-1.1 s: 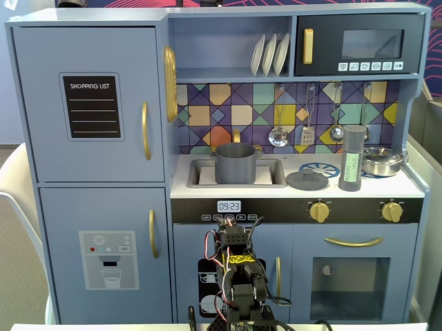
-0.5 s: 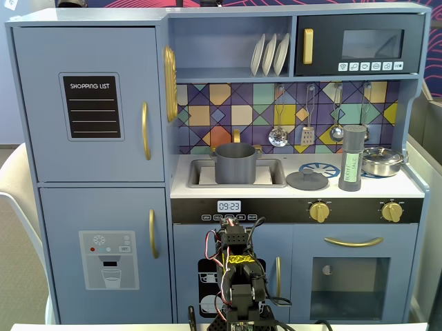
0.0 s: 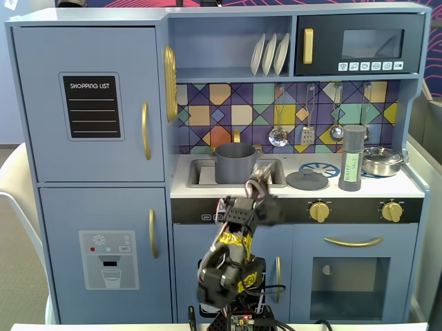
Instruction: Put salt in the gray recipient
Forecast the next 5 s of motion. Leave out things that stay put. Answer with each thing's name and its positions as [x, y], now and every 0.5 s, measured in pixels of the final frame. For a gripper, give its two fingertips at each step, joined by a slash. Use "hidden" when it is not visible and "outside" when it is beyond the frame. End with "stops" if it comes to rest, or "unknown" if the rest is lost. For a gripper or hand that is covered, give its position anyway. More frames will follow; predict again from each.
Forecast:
gray salt shaker with green label: [352, 158] [352, 158] [352, 158] [352, 158] [344, 144] [298, 128] [227, 115] [223, 119] [217, 102] [217, 101] [228, 110]
black robot gripper: [273, 209]/[280, 210] [329, 170]/[335, 171] [336, 164]/[350, 165] [343, 158]/[364, 158] [338, 142]/[359, 146] [295, 129]/[304, 127] [234, 123]/[223, 107] [217, 127]/[233, 114] [209, 109]/[227, 95] [210, 108]/[227, 94] [224, 115]/[238, 100]

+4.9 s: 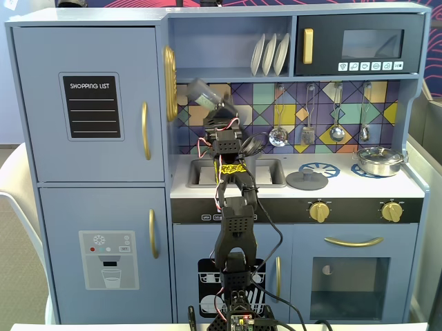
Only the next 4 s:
gray salt shaker with green label: [218, 107] [267, 123] [316, 139] [346, 152] [347, 157] stops
black robot gripper: [214, 113]/[228, 97] [261, 125]/[279, 114] [309, 137]/[329, 132] [338, 147]/[361, 146] [340, 155]/[362, 153] [342, 167]/[354, 165] [250, 200]/[258, 200] [228, 228]/[235, 228] [229, 232]/[235, 232]

